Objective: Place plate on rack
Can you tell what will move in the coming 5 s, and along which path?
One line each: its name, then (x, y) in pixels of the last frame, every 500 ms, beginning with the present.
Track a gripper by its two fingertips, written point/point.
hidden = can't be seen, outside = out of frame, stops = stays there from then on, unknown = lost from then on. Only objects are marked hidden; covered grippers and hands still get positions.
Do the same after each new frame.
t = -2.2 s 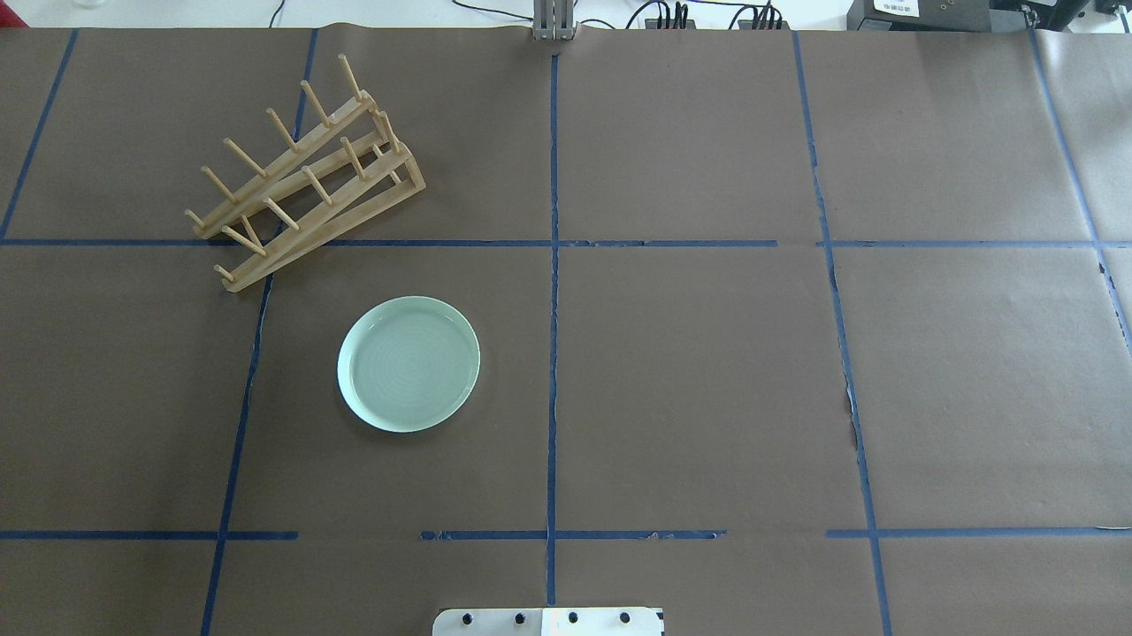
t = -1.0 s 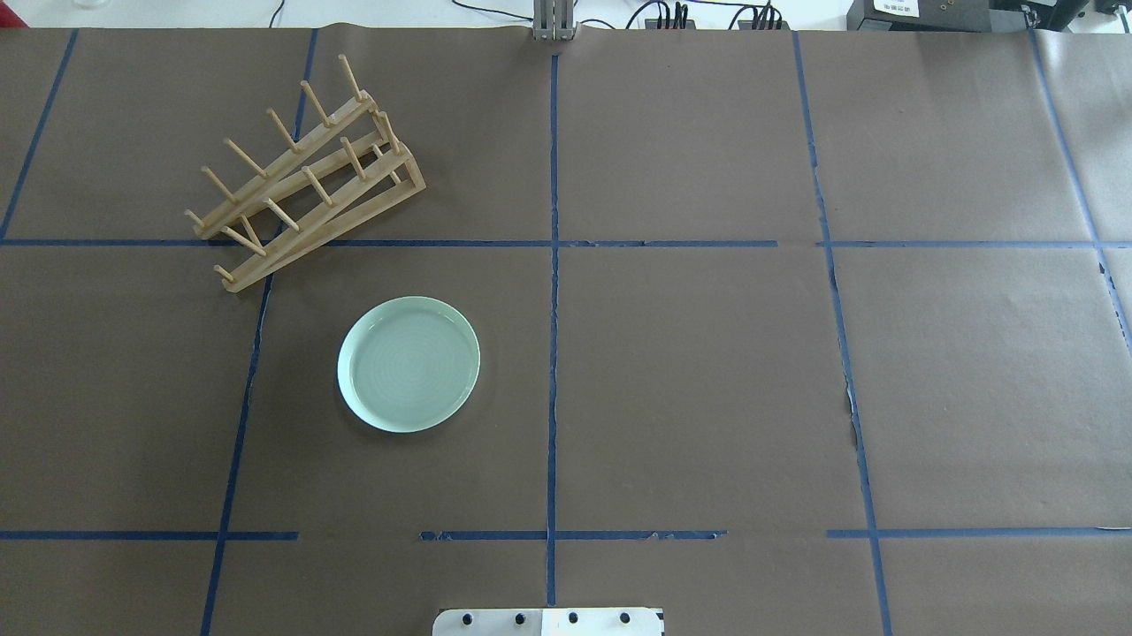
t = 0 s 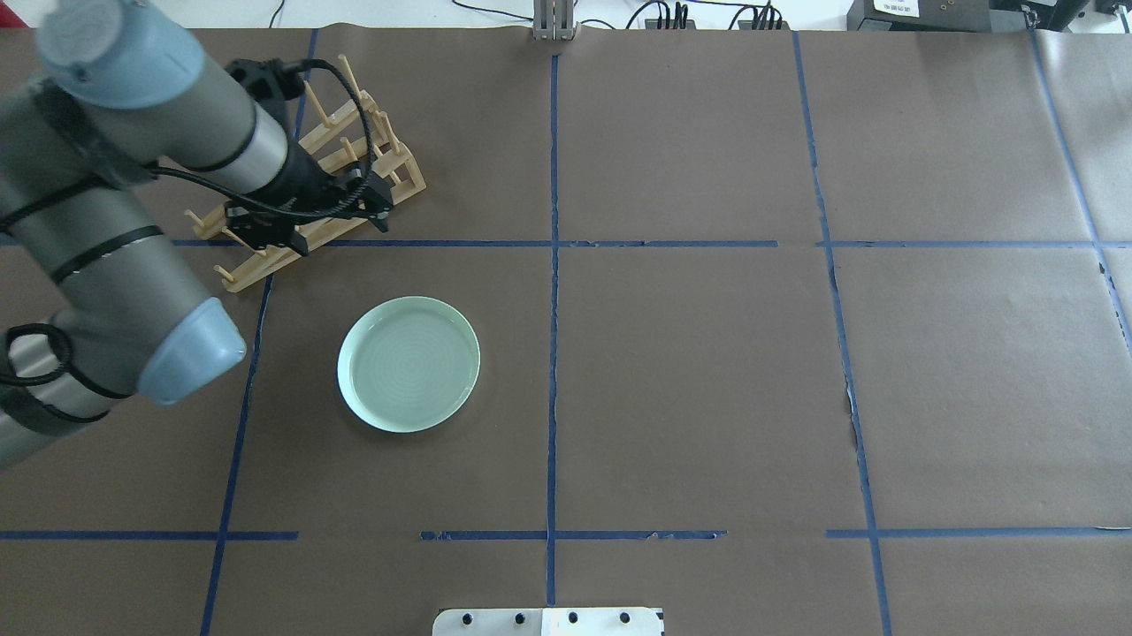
pale green plate: (409, 364) (409, 364) (408, 364) (406, 365) (402, 367) (398, 368) (407, 358) (442, 307) (482, 174) (401, 74) (334, 12)
robot's left gripper: (298, 243)/(371, 223) (397, 301)/(465, 283) (426, 336)/(484, 323) (454, 347)/(474, 343) (456, 348)/(471, 345) (456, 349)/(466, 346) (462, 348)/(465, 348) (500, 283)/(501, 282) (525, 111)/(527, 109) outside outside

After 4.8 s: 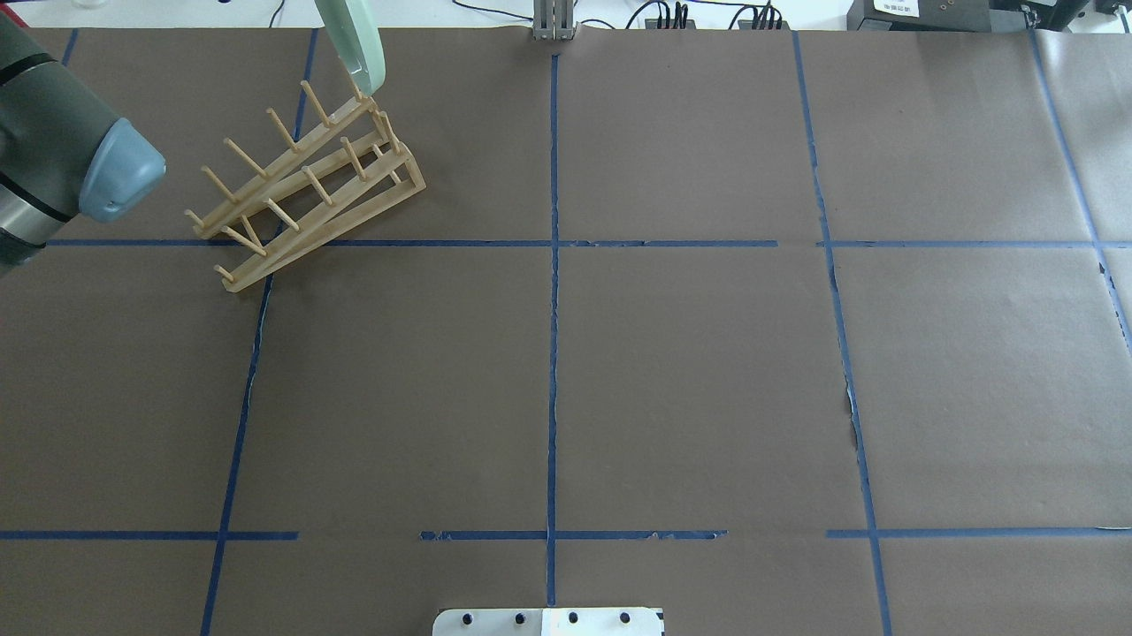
pale green plate: (345, 7) (314, 22) (303, 34) (315, 38) (327, 42) (341, 68) (345, 82) (348, 95) stops
robot's left gripper: outside outside outside outside outside (340, 34)/(341, 33) (342, 46)/(342, 44) (328, 71)/(348, 33) (255, 128)/(304, 93) (59, 150)/(135, 154) outside

